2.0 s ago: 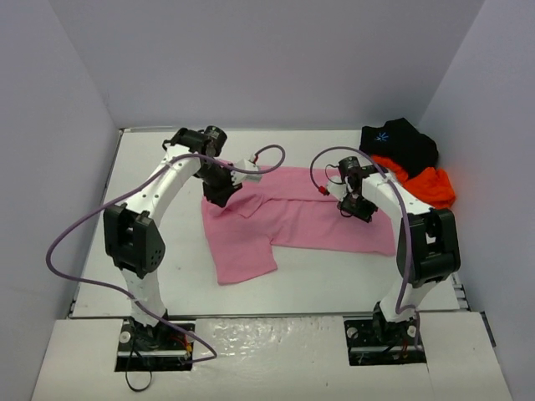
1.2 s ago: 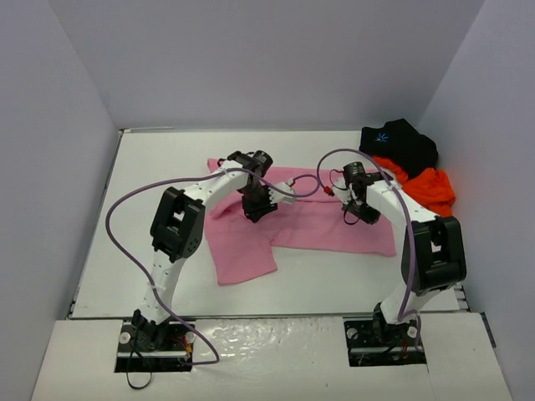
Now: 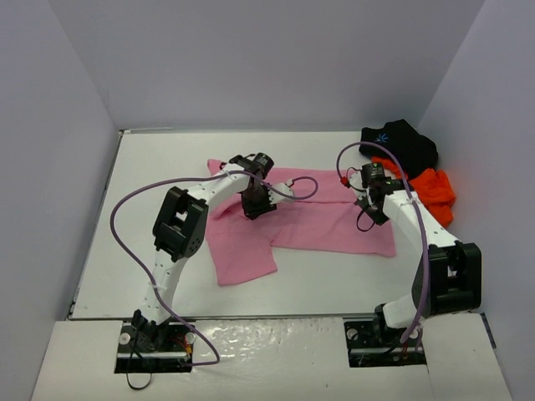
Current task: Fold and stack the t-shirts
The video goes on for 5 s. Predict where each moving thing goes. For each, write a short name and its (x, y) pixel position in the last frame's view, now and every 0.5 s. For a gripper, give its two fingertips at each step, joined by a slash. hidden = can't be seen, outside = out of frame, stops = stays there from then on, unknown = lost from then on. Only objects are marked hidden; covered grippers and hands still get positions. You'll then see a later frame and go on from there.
pink t-shirt: (288, 217) (288, 217) (288, 217) (288, 218) (288, 218) (288, 218) (288, 218) (287, 219) (286, 220) (276, 221) (264, 220)
robot's left gripper: (252, 212)/(253, 219) (253, 216)/(253, 218) (253, 214)/(253, 215) (269, 202)/(269, 204) (263, 230)/(263, 235) (249, 195)/(252, 205) (230, 186)/(234, 194) (225, 175)/(229, 182) (217, 181)/(220, 185) (194, 190)/(196, 192) (189, 189)/(191, 191)
robot's right gripper: (385, 219)/(386, 218) (385, 219)/(386, 218) (385, 219)/(386, 218) (384, 219)/(385, 217) (382, 221)/(387, 216) (364, 200)/(367, 197) (350, 192)/(353, 189) (349, 202)/(350, 202) (357, 201)/(358, 200) (354, 200)/(355, 199) (328, 196)/(329, 195)

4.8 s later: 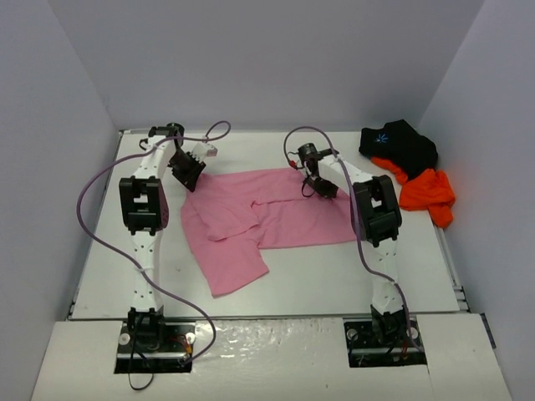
pink t-shirt: (266, 221) (262, 218) (262, 214) (262, 214) (262, 214) (262, 214) (262, 209) (262, 195) stops
robot's left gripper: (190, 189)/(193, 191) (187, 186)/(189, 188) (181, 181)/(186, 185) (172, 158)/(183, 165) (197, 180)/(198, 181) (212, 199)/(213, 201) (209, 204)/(210, 205) (207, 189)/(208, 190) (199, 178)/(206, 184) (198, 161)/(207, 172) (196, 239)/(198, 251)
robot's right gripper: (334, 196)/(334, 196) (330, 196)/(332, 194) (346, 195)/(353, 188) (341, 182)/(350, 174) (334, 188)/(335, 187) (320, 198)/(321, 197) (317, 195)/(318, 194) (317, 182)/(318, 181) (315, 180)/(321, 174) (327, 193)/(335, 183) (354, 222)/(360, 210)

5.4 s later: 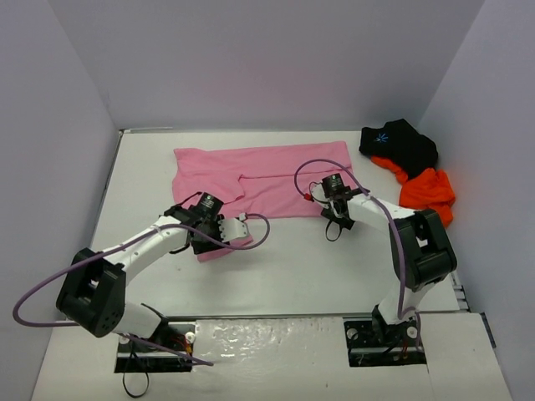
robot's left gripper: (202, 235)/(204, 247) (193, 254)/(194, 262) (191, 257)/(192, 267) (195, 245)/(196, 256) (200, 249)/(200, 251) (199, 249)/(199, 251) (199, 249)/(199, 251) (199, 248)/(199, 250) (198, 233)/(198, 235) (192, 220)/(192, 222) (180, 201)/(181, 203)
robot's right gripper: (353, 220)/(359, 208) (354, 219)/(360, 207) (352, 218)/(359, 206) (351, 218)/(358, 206) (351, 215)/(358, 203) (352, 216)/(360, 203) (351, 220)/(356, 212) (356, 212)/(357, 211) (356, 213)/(357, 212) (364, 201)/(365, 200) (374, 203)/(375, 202)

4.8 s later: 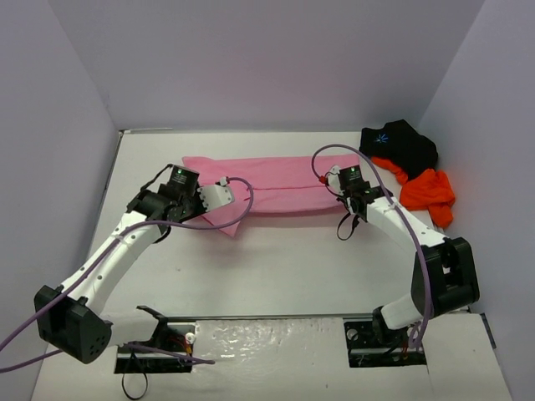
robot's left gripper: (183, 205)/(184, 207) (174, 197)/(175, 199) (179, 181)/(180, 183) (173, 156)/(174, 158) (180, 164)/(181, 165) (174, 152)/(184, 164) (182, 175)/(184, 177) (196, 183)/(197, 185) (202, 192)/(203, 193) (187, 199)/(188, 201) (176, 191)/(177, 192)
robot's right gripper: (371, 202)/(372, 201) (377, 204)/(378, 203) (377, 177)/(378, 176) (365, 171)/(366, 170) (359, 169)/(359, 168) (351, 173)/(363, 158) (359, 164)/(360, 163) (347, 168)/(348, 167) (344, 179)/(345, 178) (355, 181)/(356, 180) (358, 182)/(358, 181)

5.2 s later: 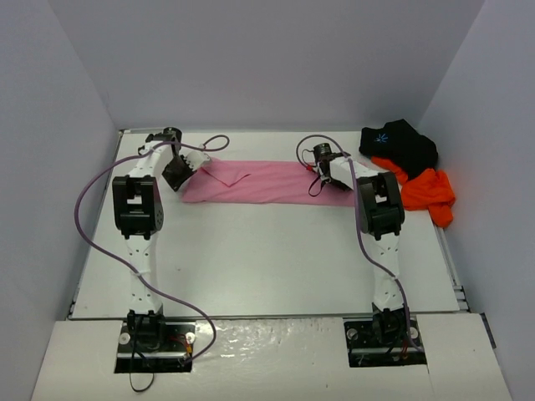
pink t-shirt: (269, 182) (260, 190) (262, 192) (263, 194) (264, 195) (265, 193) (264, 191) (264, 195) (262, 197) stops
robot's left gripper: (175, 190)/(176, 192) (173, 187)/(174, 188) (178, 167)/(179, 168) (206, 191)/(207, 192) (208, 187)/(209, 188) (207, 186)/(208, 187) (199, 185)/(200, 186) (195, 178)/(196, 180) (193, 174)/(194, 175) (190, 172)/(192, 174) (187, 173)/(189, 174)
robot's right gripper: (358, 186)/(358, 185) (336, 212)/(336, 211) (336, 230)/(336, 229) (338, 228)/(338, 227) (329, 200)/(330, 199) (307, 219)/(307, 218) (335, 210)/(335, 209) (340, 214)/(340, 213) (327, 246)/(327, 244) (309, 212)/(308, 211) (307, 207)/(307, 206)

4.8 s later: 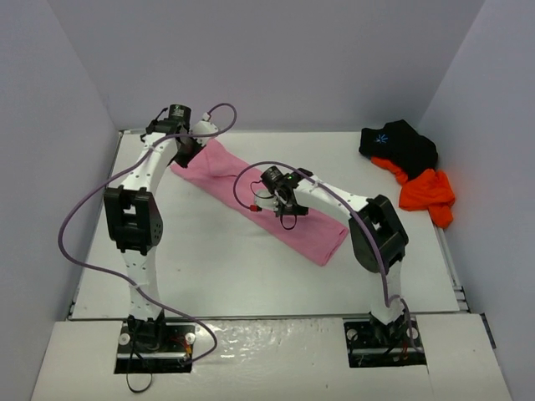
pink t-shirt: (259, 200) (262, 198) (266, 196) (268, 196) (270, 198) (263, 204) (264, 203) (264, 205) (260, 211) (247, 215) (242, 216)
robot's left gripper: (184, 164)/(187, 166) (191, 184)/(192, 185) (187, 170)/(188, 171) (198, 179)/(199, 180) (192, 175)/(193, 176) (179, 175)/(181, 176) (177, 169)/(179, 171) (155, 152)/(166, 158) (145, 164)/(157, 170) (143, 167)/(156, 173) (147, 168)/(159, 173)
robot's right gripper: (307, 208)/(307, 206) (318, 209)/(318, 208) (324, 217)/(324, 216) (338, 224)/(338, 223) (341, 231)/(341, 230) (305, 266)/(305, 264) (311, 236)/(311, 235) (318, 242)/(318, 241) (306, 259)/(305, 258) (263, 272)/(262, 271) (255, 250)/(253, 245)

